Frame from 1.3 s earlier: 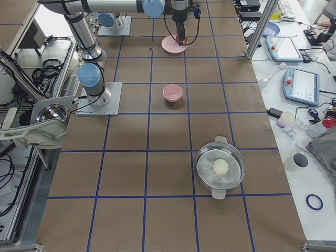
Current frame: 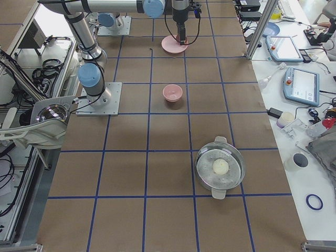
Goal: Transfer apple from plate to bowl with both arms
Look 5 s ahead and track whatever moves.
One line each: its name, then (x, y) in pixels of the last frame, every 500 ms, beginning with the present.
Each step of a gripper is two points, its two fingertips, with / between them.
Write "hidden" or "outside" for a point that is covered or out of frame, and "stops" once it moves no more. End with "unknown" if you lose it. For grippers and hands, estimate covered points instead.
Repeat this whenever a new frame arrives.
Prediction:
pink bowl: (172, 93) (172, 93) (172, 93) (172, 93) (172, 93) (172, 93) (172, 93) (172, 93) (172, 93) (172, 93) (175, 84)
right gripper: (182, 45)/(182, 41) (182, 45)/(182, 41) (182, 45)/(182, 41) (182, 45)/(182, 41) (182, 45)/(182, 41) (182, 46)/(182, 43) (183, 63)/(183, 60) (183, 81)/(183, 77) (181, 95)/(181, 91) (176, 104)/(177, 100) (177, 95)/(178, 92)
left gripper: outside outside outside outside outside outside outside outside (178, 18)/(187, 22) (179, 30)/(188, 34) (179, 31)/(188, 34)

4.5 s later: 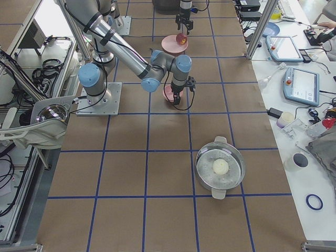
red apple: (181, 39) (182, 37) (184, 35) (185, 34) hidden hidden hidden (170, 61) (172, 65) stops
pink bowl: (172, 93) (175, 84) (177, 75) (179, 67) (176, 67) (174, 66) stops
right gripper: (176, 104)/(177, 101) (177, 95)/(178, 92) (177, 86)/(178, 83) (178, 78)/(179, 75) (181, 77)/(182, 74) (183, 77)/(184, 73) (187, 76)/(187, 72) (192, 75)/(192, 70) (189, 65)/(189, 61) (185, 56)/(185, 52) (184, 52)/(184, 49)
left gripper: (178, 30)/(188, 34) (179, 31)/(188, 34) (180, 31)/(189, 34) (181, 33)/(189, 35) (178, 37)/(186, 40) (175, 41)/(182, 44) (171, 47)/(179, 50) (166, 59)/(175, 62) (168, 56)/(179, 60) (174, 44)/(184, 47) outside

